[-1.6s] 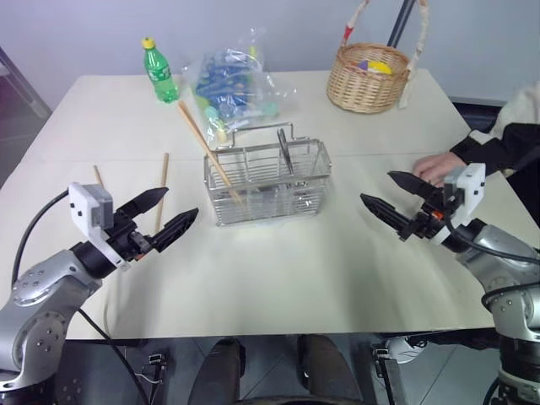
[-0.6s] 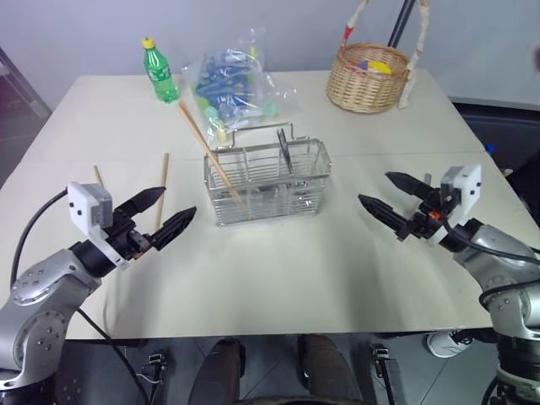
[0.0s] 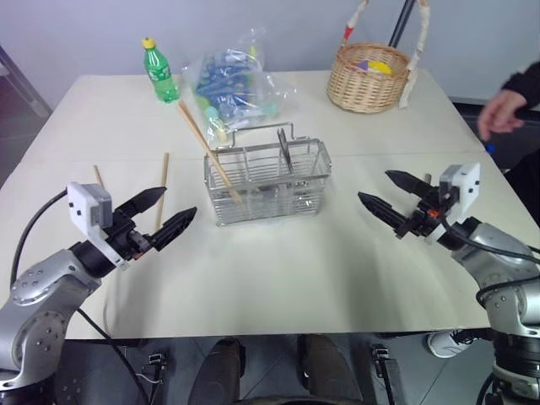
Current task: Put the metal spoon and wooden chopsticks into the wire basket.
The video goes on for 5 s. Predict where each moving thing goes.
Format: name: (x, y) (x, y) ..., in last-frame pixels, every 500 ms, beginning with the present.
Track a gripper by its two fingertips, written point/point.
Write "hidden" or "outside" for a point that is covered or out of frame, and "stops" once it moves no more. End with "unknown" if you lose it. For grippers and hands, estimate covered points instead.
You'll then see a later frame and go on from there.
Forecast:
metal spoon: (424, 208) (424, 208) (424, 208) (424, 208) (421, 207) (416, 204) (421, 202) (422, 190) (415, 133) (363, 110) (311, 87)
left gripper: (167, 187)/(197, 207) (197, 211)/(218, 245) (228, 235)/(238, 283) (228, 221)/(243, 262) (226, 214)/(246, 256) (229, 214)/(250, 256) (230, 214)/(252, 255) (232, 211)/(254, 253) (230, 206)/(251, 247) (221, 203)/(243, 242) (211, 201)/(236, 237)
right gripper: (358, 192)/(385, 171) (369, 197)/(398, 178) (380, 201)/(412, 186) (413, 191)/(446, 185) (406, 197)/(435, 194) (404, 190)/(413, 187) (410, 191)/(413, 189) (412, 179)/(415, 176) (409, 126)/(413, 124) (357, 100)/(362, 99) (306, 74)/(311, 73)

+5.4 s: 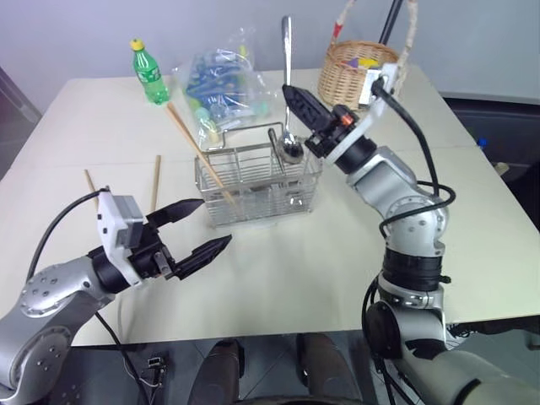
metal spoon: (289, 97) (284, 125) (283, 165) (285, 165) stops
wooden chopstick: (154, 197) (154, 197) (154, 197) (155, 197) (161, 195) (161, 195) (161, 195) (161, 195) (161, 195) (159, 196) (160, 164)
left gripper: (204, 200)/(232, 235) (210, 183)/(241, 219) (216, 184)/(247, 219) (179, 187)/(211, 215) (143, 196)/(179, 209) (145, 202)/(180, 212) (141, 199)/(175, 206) (136, 196)/(170, 199) (142, 196)/(170, 197) (149, 199)/(166, 200) (156, 164)/(161, 164)
right gripper: (283, 86)/(287, 85) (278, 103)/(283, 101) (273, 102)/(297, 103) (319, 142)/(345, 126) (338, 193)/(363, 165) (342, 219)/(364, 182) (338, 229)/(359, 189) (334, 239)/(353, 196) stops

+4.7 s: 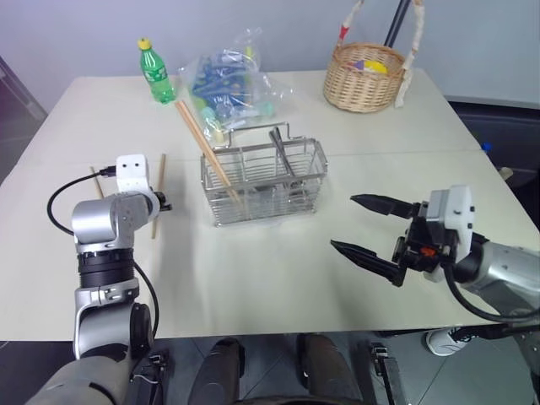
wooden chopstick: (159, 196) (160, 143) (162, 91) (194, 70) (239, 88) (235, 119) (243, 152) (246, 156) stops
left gripper: (155, 201)/(160, 201) (156, 140)/(162, 140) (157, 79)/(163, 79) (190, 70)/(195, 71) (234, 115)/(240, 117) (224, 120)/(241, 127) (163, 26)/(189, 26) (90, 96)/(124, 91) (74, 180)/(109, 177) (88, 207)/(120, 205) (94, 209)/(117, 207)
right gripper: (330, 241)/(350, 197) (330, 239)/(351, 196) (330, 237)/(352, 196) (327, 234)/(349, 194) (321, 231)/(344, 191) (320, 229)/(342, 189) (320, 234)/(340, 193) (315, 249)/(329, 200) (315, 253)/(327, 201) (319, 246)/(331, 195) (320, 241)/(334, 192)

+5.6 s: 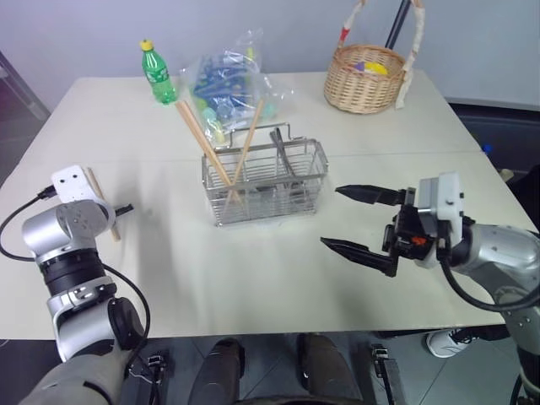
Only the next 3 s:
wooden chopstick: (103, 204) (138, 156) (189, 106) (221, 82) (232, 117) (242, 156) (242, 156)
left gripper: (100, 209)/(106, 208) (136, 166)/(142, 166) (187, 121)/(193, 122) (219, 108)/(225, 109) (217, 126)/(231, 131) (176, 105)/(206, 113) (97, 98)/(135, 100)
right gripper: (320, 238)/(335, 190) (318, 233)/(335, 186) (315, 226)/(335, 181) (313, 221)/(334, 177) (310, 219)/(332, 175) (321, 206)/(345, 167) (351, 178)/(381, 149)

